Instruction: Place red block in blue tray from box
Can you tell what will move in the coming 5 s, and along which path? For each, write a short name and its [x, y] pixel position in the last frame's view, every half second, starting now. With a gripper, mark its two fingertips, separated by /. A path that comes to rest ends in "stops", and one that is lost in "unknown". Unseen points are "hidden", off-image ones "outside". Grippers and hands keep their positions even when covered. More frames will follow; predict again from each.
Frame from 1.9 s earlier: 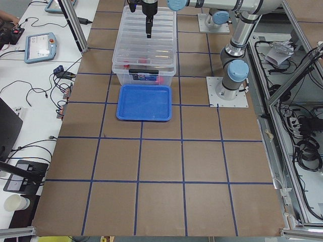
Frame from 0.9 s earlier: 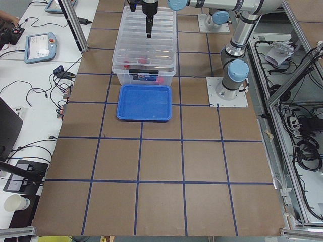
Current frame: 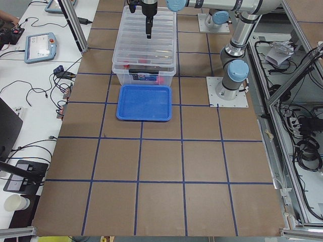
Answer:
clear plastic box lid: [147, 35] [147, 35] [147, 34] [147, 33] [147, 28] [148, 24] [148, 21] [149, 18] stops
robot's left gripper: [149, 39]/[150, 28] [150, 38]/[151, 27] [150, 40]/[151, 30] [150, 41]/[152, 31] [152, 42]/[152, 32] [151, 45]/[152, 34] [148, 49]/[149, 38] [145, 56]/[146, 46] [147, 65]/[148, 55] [145, 68]/[147, 58] [145, 71]/[147, 61]
robot's right gripper: [151, 7]/[150, 0] [149, 9]/[149, 3] [149, 10]/[149, 3] [150, 9]/[149, 1] [150, 6]/outside [150, 2]/outside outside outside outside outside outside

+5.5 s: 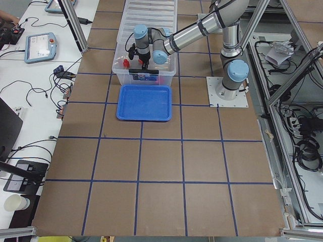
red block: hidden hidden hidden hidden [141, 61] [141, 75] [142, 89] [143, 97] [145, 101] stops
robot's left gripper: [147, 75]/[148, 65] [146, 78]/[147, 68] [146, 76]/[146, 72] [144, 68]/[144, 65] [143, 61]/[143, 58] [144, 71]/[143, 67] [145, 91]/[145, 86] [147, 101]/[147, 97] [147, 104]/[147, 100] [145, 100]/[145, 88] [143, 73]/[143, 62]

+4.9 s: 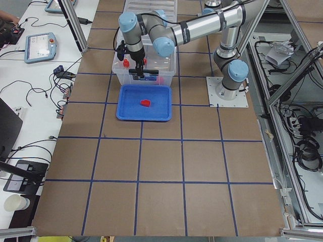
clear plastic box lid: [149, 17] [149, 17] [149, 19] [148, 23] [147, 29] [147, 33] [147, 35] [146, 37] stops
robot's left gripper: [143, 78]/[143, 66] [148, 48]/[147, 38] [150, 41]/[150, 31] [149, 42]/[148, 32] [149, 43]/[148, 32] [148, 44]/[148, 34] [148, 43]/[147, 33] [147, 43]/[147, 32] [146, 43]/[145, 33] stops
robot's right gripper: outside outside outside outside [151, 4]/outside [151, 6]/outside [151, 8]/[151, 0] [148, 1]/outside outside stops

